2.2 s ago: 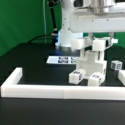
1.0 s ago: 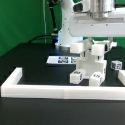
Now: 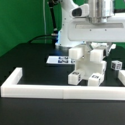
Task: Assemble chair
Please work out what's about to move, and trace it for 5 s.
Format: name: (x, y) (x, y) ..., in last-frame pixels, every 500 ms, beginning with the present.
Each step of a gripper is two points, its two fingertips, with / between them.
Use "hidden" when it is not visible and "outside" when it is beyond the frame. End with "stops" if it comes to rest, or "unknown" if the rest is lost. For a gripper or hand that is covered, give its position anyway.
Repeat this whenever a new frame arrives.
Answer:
white chair backrest: (91, 51) (90, 52) (89, 54) (91, 53) (91, 53) (91, 53) (91, 53) (90, 53) (90, 54) stops
white chair seat with legs: (88, 69) (87, 69) (86, 68) (88, 65) (88, 64) (88, 64) (88, 64) (88, 64) (89, 66) (88, 67) (88, 68)
gripper: (95, 55)/(104, 55) (95, 55)/(104, 55) (89, 55)/(108, 55) (89, 55)/(109, 56) (91, 40)/(111, 40) (91, 35)/(111, 34) (87, 40)/(106, 39) (82, 45)/(101, 44) (80, 47)/(99, 47) (81, 51)/(101, 51) (81, 52)/(101, 52)

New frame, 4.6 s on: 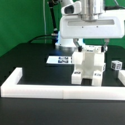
white chair backrest: (89, 54) (89, 54) (89, 54) (89, 54) (89, 54) (89, 54) (89, 54) (89, 54) (89, 54) (88, 54) (85, 55)
gripper: (81, 51)/(101, 52) (81, 51)/(101, 51) (84, 46)/(104, 46) (91, 44)/(110, 44) (92, 44)/(111, 44) (103, 45)/(121, 46) (105, 45)/(124, 46) (114, 50)/outside (112, 51)/outside (107, 53)/(124, 55) (102, 53)/(120, 55)

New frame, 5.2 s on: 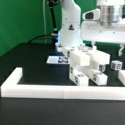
gripper: (100, 53)/(118, 55) (98, 53)/(116, 55) (105, 52)/(123, 54) (107, 53)/(124, 55) (113, 54)/outside (114, 55)/outside (110, 59)/outside (108, 62)/(124, 64) (108, 64)/(123, 67) (112, 65)/(119, 66) (113, 63)/(120, 64)

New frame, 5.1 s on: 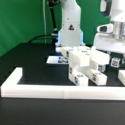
white cube nut with tags: (116, 62) (118, 47) (113, 44) (112, 40) (104, 38) (103, 38) (100, 39) (98, 40) (96, 41) stops
gripper: (114, 61)/(121, 62) (114, 47)/(122, 48) (112, 46)/(119, 47) (108, 40)/(117, 41) (100, 38)/(108, 39) (98, 39)/(106, 39) (94, 40)/(102, 39) (92, 41)/(100, 41) (91, 42)/(99, 42) stops

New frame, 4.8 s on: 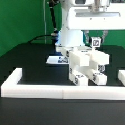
white chair backrest: (84, 55) (84, 55) (83, 55) (83, 55) (83, 55) (83, 55) (83, 55) (83, 55) (84, 55) (85, 55) (87, 55)
white chair seat with legs: (86, 69) (86, 69) (86, 69) (85, 69) (85, 69) (85, 69) (85, 69) (86, 69) (87, 69) (88, 69) (89, 69)
white cube nut with tags: (96, 42) (95, 42) (95, 44) (95, 46) (95, 46) (94, 46) (94, 46) (94, 46) (94, 46) (96, 46) (97, 46)
gripper: (91, 43)/(99, 43) (90, 43)/(99, 43) (89, 44)/(98, 44) (89, 46)/(98, 46) (89, 46)/(98, 46) (89, 46)/(98, 46) (90, 46)/(98, 46) (91, 45)/(99, 47) (93, 45)/(99, 47) (96, 45)/(99, 47) (98, 45)/(100, 47)

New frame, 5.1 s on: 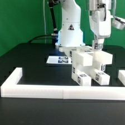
white chair backrest: (87, 55) (87, 55) (87, 55) (87, 55) (87, 55) (87, 55) (87, 55) (88, 55) (89, 55) (90, 55) (91, 55)
white chair seat with legs: (89, 69) (89, 69) (89, 69) (89, 69) (90, 69) (90, 69) (90, 69) (90, 69) (91, 69) (92, 69) (94, 69)
white cube nut with tags: (97, 46) (97, 46) (97, 46) (97, 46) (97, 46) (97, 46) (98, 46) (98, 46) (99, 46) (100, 46) (101, 46)
gripper: (98, 46)/(100, 47) (95, 45)/(104, 48) (93, 46)/(108, 48) (90, 47)/(109, 47) (88, 47)/(107, 46) (94, 47)/(102, 47) (94, 47)/(102, 47) (94, 47)/(101, 47) (96, 47)/(101, 48) (98, 46)/(101, 48) (100, 46)/(101, 48)

